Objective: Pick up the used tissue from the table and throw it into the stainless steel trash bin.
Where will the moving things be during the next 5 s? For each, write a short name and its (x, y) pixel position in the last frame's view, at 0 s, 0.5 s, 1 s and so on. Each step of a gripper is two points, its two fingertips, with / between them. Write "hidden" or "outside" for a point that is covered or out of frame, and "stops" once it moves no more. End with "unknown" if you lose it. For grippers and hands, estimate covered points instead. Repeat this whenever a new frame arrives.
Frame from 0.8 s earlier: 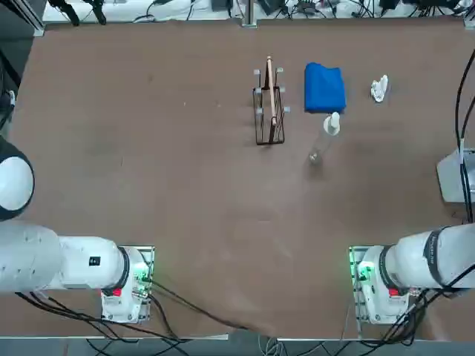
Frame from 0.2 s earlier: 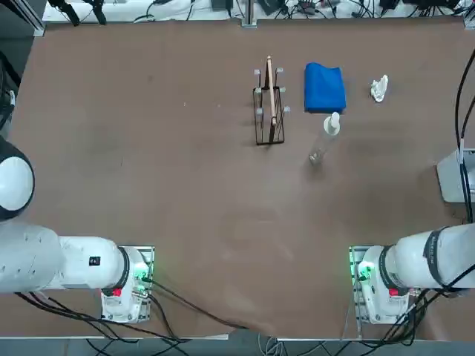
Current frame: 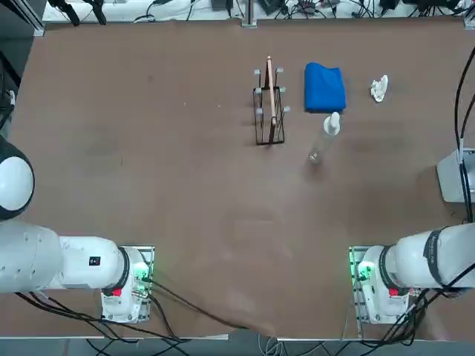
crumpled white tissue: (379, 89) (379, 89) (379, 89) (379, 89) (379, 89) (377, 90) (376, 90) (383, 88) (419, 88) (459, 108) (469, 134)
right gripper: outside (411, 30)/(436, 26) (399, 52)/(421, 49) (387, 75)/(406, 71) (376, 87)/(393, 84) (367, 91)/(384, 89) (371, 90)/(379, 89) (379, 87)/(386, 85) (414, 87)/(420, 85) (453, 108)/(458, 105) outside

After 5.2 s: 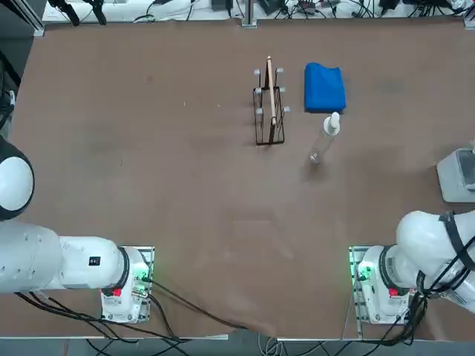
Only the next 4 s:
crumpled white tissue: (474, 147) (470, 166) (470, 177) stops

